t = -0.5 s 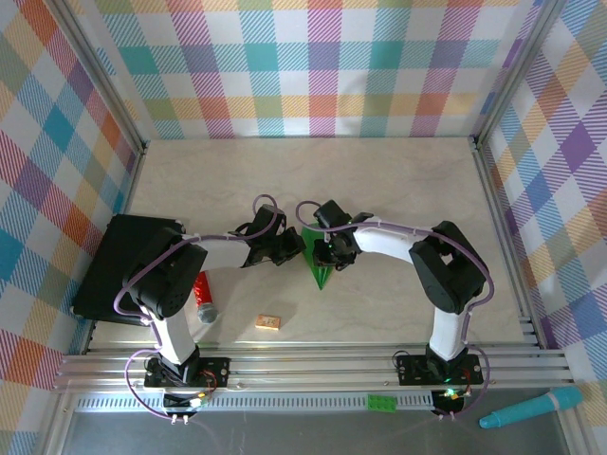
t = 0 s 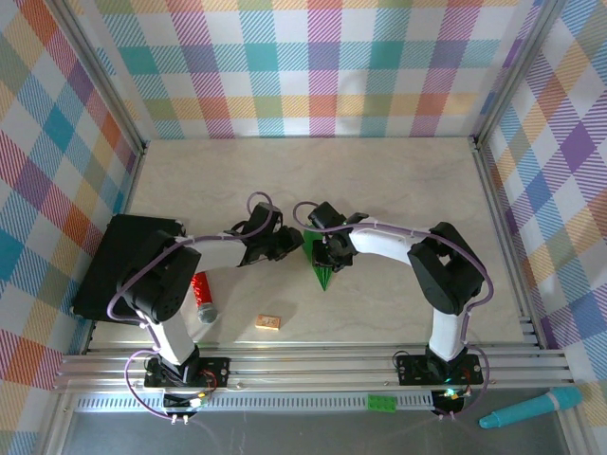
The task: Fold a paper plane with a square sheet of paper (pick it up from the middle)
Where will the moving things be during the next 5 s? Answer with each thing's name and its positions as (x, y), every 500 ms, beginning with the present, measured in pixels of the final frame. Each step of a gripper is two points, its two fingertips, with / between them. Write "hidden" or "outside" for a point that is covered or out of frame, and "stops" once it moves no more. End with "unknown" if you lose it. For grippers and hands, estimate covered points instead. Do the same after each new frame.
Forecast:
green paper airplane: (321, 254) (323, 252) (325, 250) (326, 240) (327, 225) (328, 209) (329, 203) (330, 195) (333, 192) stops
robot's left gripper: (294, 245)/(301, 241) (283, 246)/(294, 239) (271, 249)/(287, 239) (245, 248)/(270, 234) (237, 254)/(264, 240) (237, 255)/(264, 241) (238, 256)/(265, 242) (238, 256)/(265, 242) (229, 239)/(257, 225) (188, 223)/(221, 209) (174, 237)/(209, 229)
robot's right gripper: (317, 264)/(327, 264) (321, 264)/(325, 264) (324, 264)/(326, 264) (324, 226)/(325, 226) (329, 218)/(332, 218) (330, 221)/(337, 220) (330, 215)/(341, 214) (331, 203)/(343, 203) (329, 187)/(346, 188) (382, 183)/(416, 191) (415, 228)/(449, 235)

